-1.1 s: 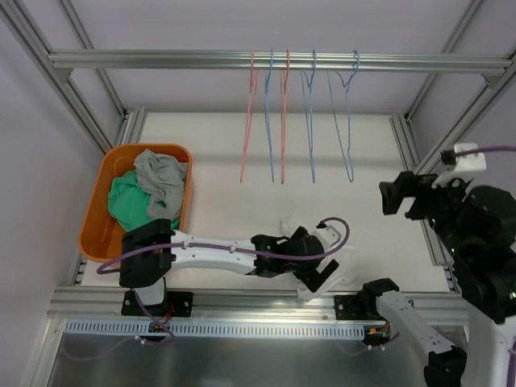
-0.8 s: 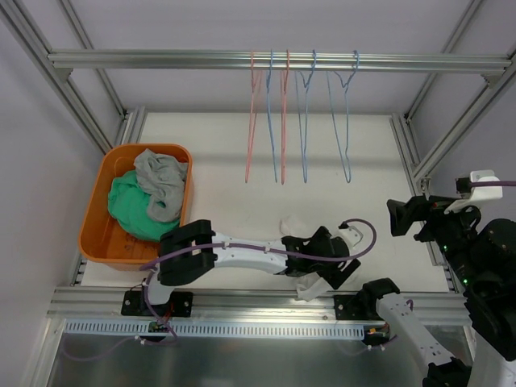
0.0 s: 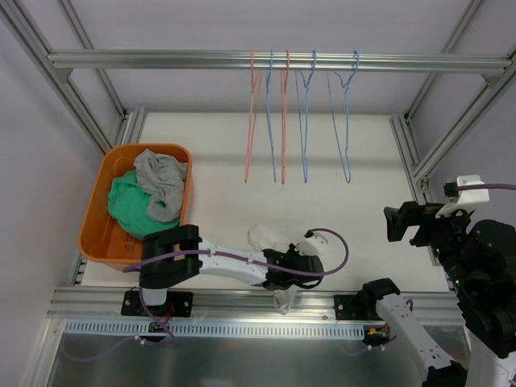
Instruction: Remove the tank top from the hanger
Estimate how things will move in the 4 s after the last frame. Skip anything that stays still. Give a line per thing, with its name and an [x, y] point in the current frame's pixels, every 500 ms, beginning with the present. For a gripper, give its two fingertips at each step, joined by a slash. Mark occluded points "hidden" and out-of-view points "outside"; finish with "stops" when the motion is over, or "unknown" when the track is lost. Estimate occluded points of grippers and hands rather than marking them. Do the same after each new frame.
white tank top: [281, 267] hidden [216, 225] [171, 181] [154, 197] [149, 212] [146, 213] [143, 214] [140, 214]
robot's left gripper: [295, 265]/[296, 265] [250, 236]/[251, 236] [210, 211]/[211, 211] [157, 164]/[158, 164] [127, 201]/[129, 200] [144, 209]/[145, 208] [121, 201]/[148, 182] [105, 197]/[140, 187] [114, 222]/[149, 217]
robot's right gripper: [388, 207]/[427, 203] [389, 205]/[429, 202] [388, 204]/[428, 200] [384, 201]/[424, 196] [376, 201]/[413, 194] [362, 203]/[397, 195] [364, 202]/[398, 194] [377, 199]/[415, 196] [390, 230]/[428, 228]

